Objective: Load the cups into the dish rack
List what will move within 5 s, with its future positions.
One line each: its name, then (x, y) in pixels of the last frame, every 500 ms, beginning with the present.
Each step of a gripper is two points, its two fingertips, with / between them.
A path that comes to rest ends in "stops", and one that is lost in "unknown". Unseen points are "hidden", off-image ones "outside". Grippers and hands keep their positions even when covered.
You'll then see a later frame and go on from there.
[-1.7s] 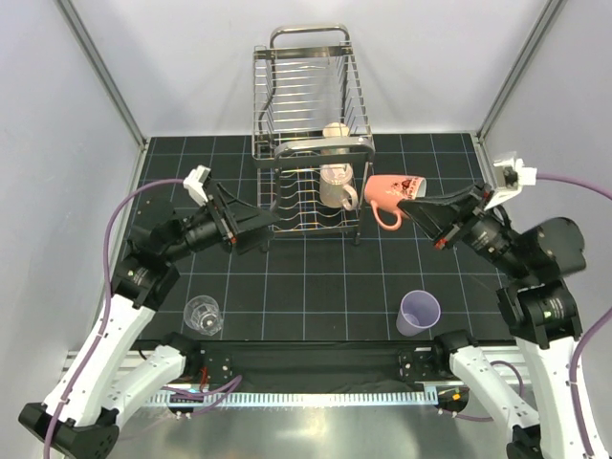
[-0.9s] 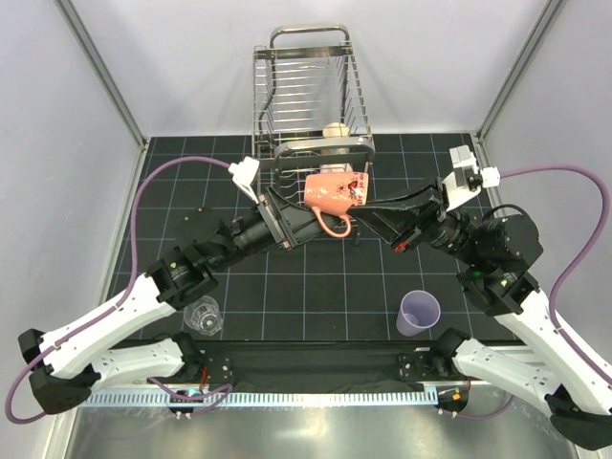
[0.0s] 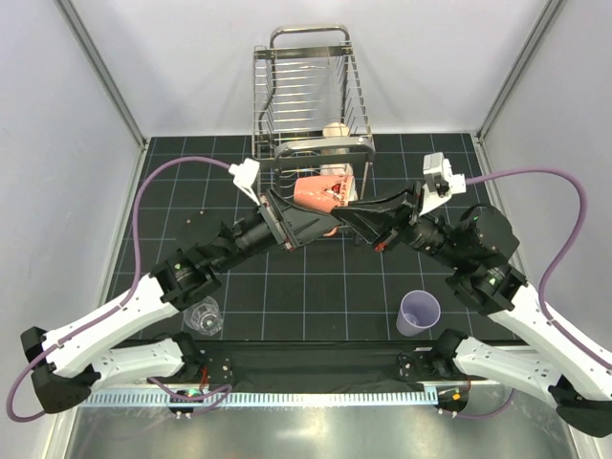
pink patterned mug: (324, 196) (323, 195) (310, 194) (245, 192) (214, 197) (223, 195) (246, 171) (263, 151) (270, 150) stops
robot's left gripper: (332, 218)/(339, 216) (335, 218)/(337, 217) (329, 219)/(330, 219) (251, 212)/(253, 212) (205, 213)/(207, 211) (231, 211)/(233, 209) (250, 182)/(252, 181) (270, 168)/(272, 168) (270, 163)/(272, 163) (268, 166)/(273, 165) (262, 167)/(276, 166)
robot's right gripper: (334, 206)/(334, 206) (333, 207)/(333, 207) (330, 211)/(332, 207) (353, 217)/(365, 206) (382, 223)/(397, 212) (380, 229)/(396, 218) (388, 230)/(407, 218) (386, 231)/(405, 219) (385, 233)/(403, 221) stops

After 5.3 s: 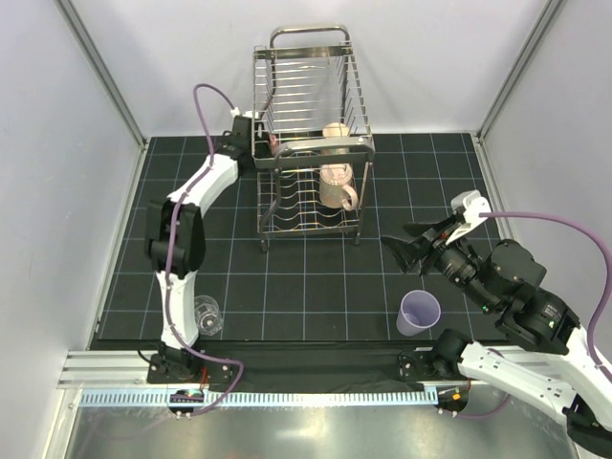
lavender plastic cup: (418, 313) (418, 313) (418, 313) (418, 313) (418, 313) (377, 278) (332, 221) (297, 208) (281, 213) (275, 207) (265, 211)
robot's left gripper: (254, 167)/(270, 165) (232, 181)/(249, 175) (212, 206)/(231, 195) (217, 225)/(233, 212) (228, 230)/(242, 218) (243, 222)/(253, 210) (239, 217)/(235, 201) (260, 207)/(254, 195) (265, 200)/(259, 191) stops
robot's right gripper: (382, 235)/(399, 224) (378, 238)/(396, 227) (378, 245)/(400, 241) (388, 301)/(405, 301) (398, 315)/(405, 315) (370, 274)/(370, 274) (335, 227)/(335, 226) (306, 214)/(306, 214) (285, 225)/(285, 225) (279, 216)/(279, 216) (276, 230)/(281, 219)

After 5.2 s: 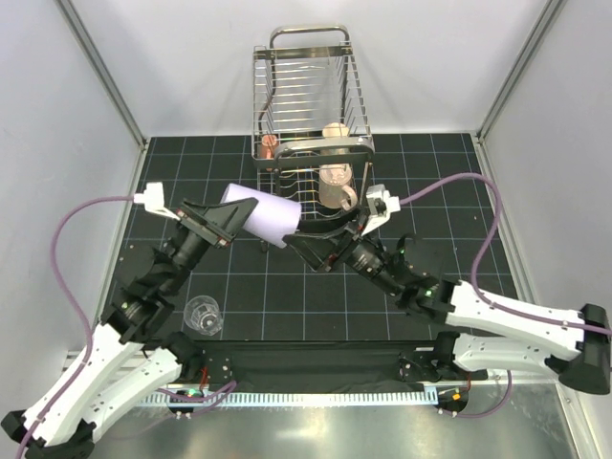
lavender plastic cup: (261, 214) (226, 214) (225, 186) (253, 179) (273, 176) (276, 184) (275, 188) stops
robot's left gripper: (248, 202)/(254, 198) (207, 207)/(230, 201) (205, 180)/(223, 169) (237, 170)/(252, 162) (259, 165)/(276, 162) (262, 171)/(281, 172) (260, 174)/(281, 175) (257, 178)/(283, 178) (242, 176)/(270, 172) (229, 194)/(255, 185) (200, 247)/(222, 225)
robot's right gripper: (286, 234)/(296, 222) (369, 226)/(386, 219) (397, 234)/(415, 228) (406, 236)/(424, 231) (401, 237)/(419, 233) (400, 237)/(418, 233) (399, 238)/(418, 233) (393, 239)/(412, 234) (381, 241)/(401, 236) (376, 243)/(396, 237) (360, 248)/(381, 240)

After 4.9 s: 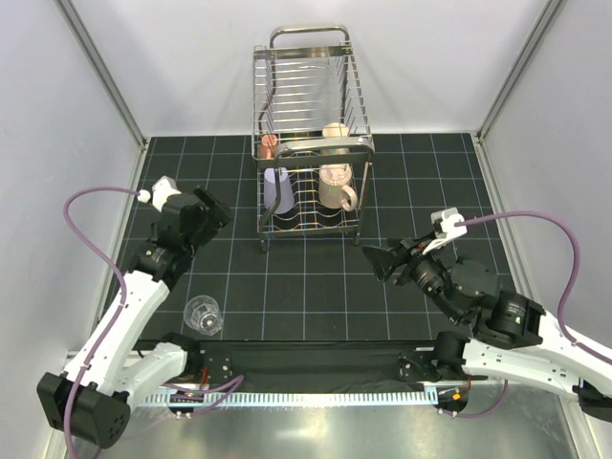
clear drinking glass: (203, 315) (203, 315) (203, 315) (203, 315) (199, 313) (232, 265) (262, 243) (274, 237) (277, 226) (276, 224) (271, 224)
robot's left gripper: (204, 228)/(226, 209) (196, 279)/(215, 254) (195, 301)/(211, 276) (199, 306)/(210, 289) (207, 303)/(207, 303) (234, 253)/(235, 253) (259, 235)/(259, 235) (264, 233)/(264, 233) (266, 225)/(266, 225) stops
robot's right gripper: (364, 246)/(385, 239) (352, 250)/(373, 241) (351, 250)/(372, 241) (348, 252)/(369, 243) (347, 254)/(367, 245) (323, 271)/(341, 264) (315, 257)/(335, 258) (303, 251)/(314, 250) (285, 247)/(294, 243) (280, 227)/(286, 219) (272, 219)/(276, 213)

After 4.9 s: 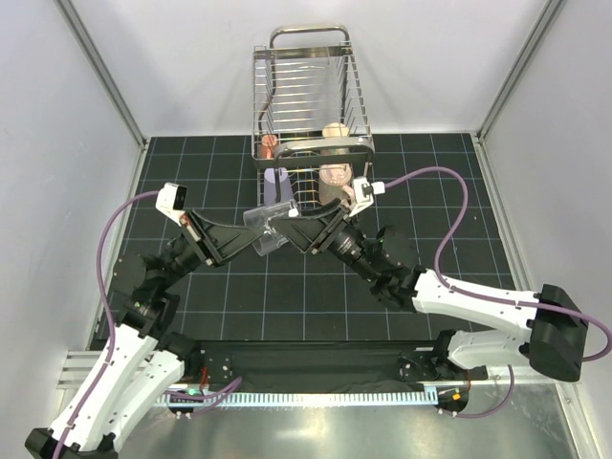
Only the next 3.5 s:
clear drinking glass: (272, 227) (270, 202) (292, 104) (303, 115) (320, 111) stops
robot's left gripper: (262, 228)/(262, 228) (244, 225)/(246, 229) (228, 236)/(241, 234) (232, 238)/(247, 235) (238, 239)/(253, 235) (240, 240)/(256, 236) (241, 242)/(256, 237) (239, 247)/(257, 239)
robot's right gripper: (272, 219)/(277, 213) (262, 197)/(277, 183) (275, 99)/(305, 81) (287, 108)/(314, 92) (306, 109)/(333, 96) (305, 112)/(332, 100) (300, 109)/(335, 93) (358, 109)/(402, 96)

